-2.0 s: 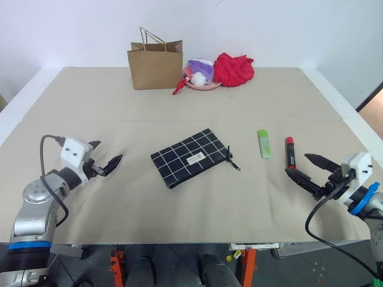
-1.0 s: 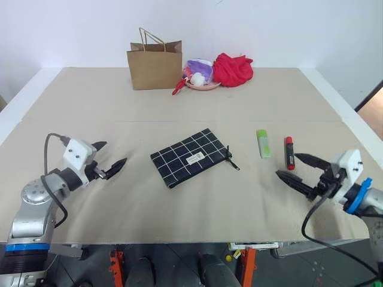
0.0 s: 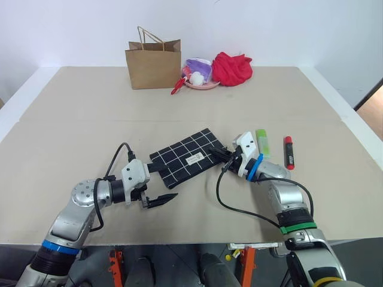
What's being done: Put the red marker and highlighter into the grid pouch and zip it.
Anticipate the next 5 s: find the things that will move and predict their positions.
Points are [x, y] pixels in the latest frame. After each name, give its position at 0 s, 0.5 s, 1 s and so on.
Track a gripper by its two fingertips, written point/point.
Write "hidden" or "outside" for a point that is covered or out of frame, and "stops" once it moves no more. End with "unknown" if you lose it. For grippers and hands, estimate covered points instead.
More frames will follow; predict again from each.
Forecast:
black grid pouch: [191, 158] [191, 158] [191, 157] [191, 155] [193, 155] [197, 157] [199, 160] [200, 159] [205, 162] [208, 163] [209, 162]
left gripper: [168, 166]/[178, 194] [161, 163]/[170, 191] [172, 162]/[175, 190] [177, 165]/[178, 179] [175, 171]/[176, 174] [176, 171]/[175, 174] [178, 172]/[176, 175] [179, 170]/[177, 173] [181, 170]/[178, 173] [186, 169]/[183, 173] [187, 171]/[184, 175]
right gripper: [209, 148]/[209, 150] [210, 149]/[209, 151] [210, 149]/[210, 151] [211, 149]/[210, 151] [217, 149]/[213, 155] [230, 149]/[219, 163] [233, 151]/[221, 166] [224, 160]/[223, 162] [197, 166]/[196, 167] [177, 163]/[177, 165] [195, 151]/[185, 170]

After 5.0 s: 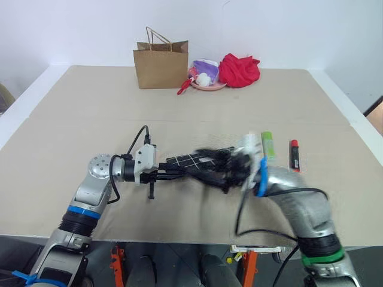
black grid pouch: [209, 162] [207, 164] [205, 163] [205, 163] [206, 163] [209, 165] [211, 166] [214, 167] [214, 166] [214, 168] [215, 169]
green highlighter: [264, 144] [265, 145] [266, 145] [262, 146] [255, 169] [254, 178] [253, 183] [241, 180] [224, 172] stops
right gripper: [195, 151]/[185, 170] [246, 137]/[234, 148] [269, 149]/[259, 152] [267, 150]/[259, 153] [264, 167]/[260, 179] [263, 176]/[259, 188] [260, 179]/[257, 192] [246, 175]/[243, 188] [237, 169]/[235, 190] [264, 168]/[259, 180] [293, 160]/[283, 165]

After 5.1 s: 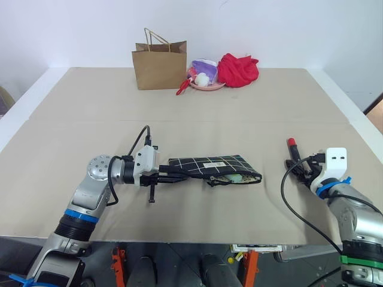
red and black marker: [295, 155] [281, 167] [262, 182] [247, 192] [251, 185] [232, 177] [219, 172] [218, 171] hidden hidden hidden
right gripper: [299, 158]/[287, 162] [287, 169]/[278, 175] [272, 182]/[266, 191] [260, 191]/[257, 202] [261, 184]/[258, 195] [247, 176]/[243, 193] [246, 173]/[244, 200] [237, 167]/[236, 199] [225, 167]/[222, 191] [216, 176]/[215, 183] [218, 178]/[218, 180]

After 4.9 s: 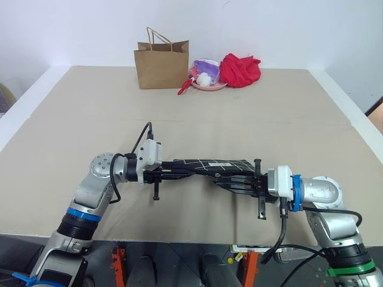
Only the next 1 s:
right gripper: [214, 179]/[214, 182] [234, 172]/[233, 175] [272, 172]/[271, 174]

